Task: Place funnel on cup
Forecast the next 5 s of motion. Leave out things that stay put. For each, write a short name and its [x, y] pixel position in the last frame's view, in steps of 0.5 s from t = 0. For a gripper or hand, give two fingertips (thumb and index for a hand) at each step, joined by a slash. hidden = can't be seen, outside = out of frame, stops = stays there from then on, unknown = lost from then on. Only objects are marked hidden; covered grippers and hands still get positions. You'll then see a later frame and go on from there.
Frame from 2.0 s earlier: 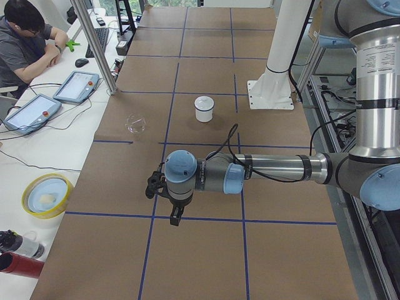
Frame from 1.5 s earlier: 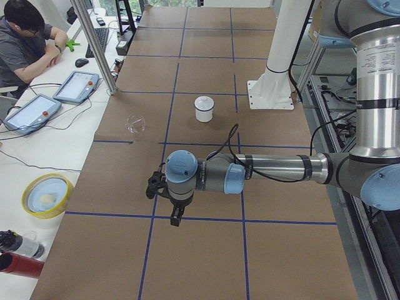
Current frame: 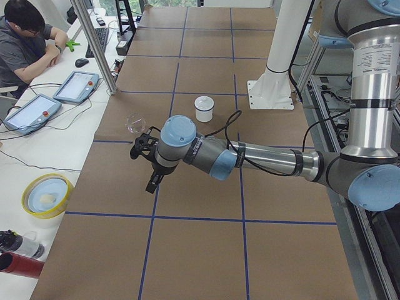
hand on the left: [50, 62]/[49, 66] [50, 62]/[49, 66] [50, 62]/[49, 66] [50, 62]/[49, 66] [50, 62]/[49, 66] [50, 61]/[49, 66] outside outside outside outside [28, 18]/[24, 13]
hand on the right: [53, 46]/[58, 49] [53, 46]/[58, 49] [53, 46]/[58, 49] [53, 46]/[58, 49] [53, 46]/[58, 49] [54, 46]/[59, 49] [56, 47]/[61, 50] [57, 48]/[62, 52] [59, 50]/[64, 53] stops
robot's left gripper: [150, 184]/[161, 164] [153, 156]/[162, 139] [169, 123]/[173, 108] [189, 101]/[190, 88] [202, 101]/[201, 89] [204, 103]/[203, 92] [203, 104]/[202, 94] [204, 105]/[203, 95] [204, 103]/[204, 97] [203, 99]/[203, 94] [208, 97]/[208, 92]

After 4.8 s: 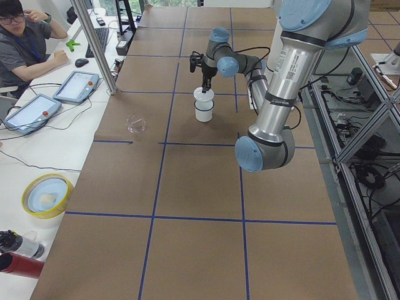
white round lid: [204, 94] [210, 103] [214, 119] [218, 130] [217, 132] stops
robot's left gripper: [204, 94]/[204, 89] [213, 110]/[213, 105] [218, 127]/[218, 122] [218, 131]/[218, 126] [217, 132]/[217, 127] [216, 134]/[217, 125] [209, 123]/[208, 109] [187, 109]/[181, 95] [163, 113]/[155, 99] [146, 120]/[137, 107] [135, 123]/[127, 112]

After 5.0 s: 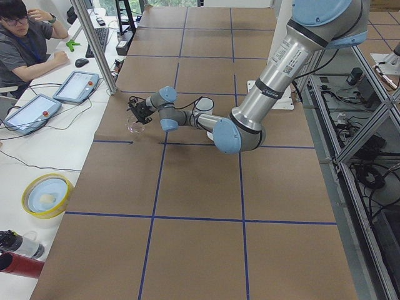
clear glass funnel: [136, 124] [136, 124] [136, 124] [134, 114] [133, 99] [153, 93] [176, 88] [199, 83] [201, 92] [202, 97] [203, 98]
robot's left gripper: [136, 123]/[128, 112] [131, 121]/[126, 114] [130, 120]/[126, 115] [128, 116]/[128, 116] [129, 91]/[128, 90] [147, 68]/[146, 67] [174, 63]/[173, 62] [197, 77]/[197, 77] [201, 87]/[201, 86] [199, 92]/[199, 92] [200, 93]/[200, 93]

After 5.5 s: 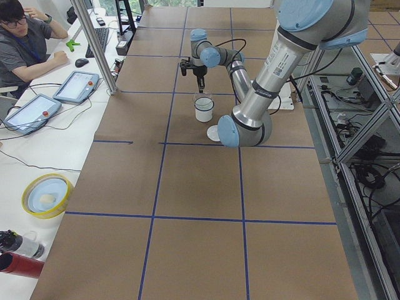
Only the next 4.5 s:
hand on the left: [28, 16]/[23, 9] [28, 16]/[23, 9] [31, 16]/[26, 9] [35, 16]/[30, 10] [40, 16]/[35, 10] [44, 20]/[40, 15] [48, 24]/[45, 20] [53, 29]/[49, 25] stops
robot's left gripper: [201, 94]/[201, 93] [202, 95]/[202, 94] [202, 98]/[201, 93] [198, 95]/[198, 85] [169, 116]/[176, 103] [156, 182]/[165, 163] [175, 219]/[181, 197] [180, 223]/[185, 200] stops

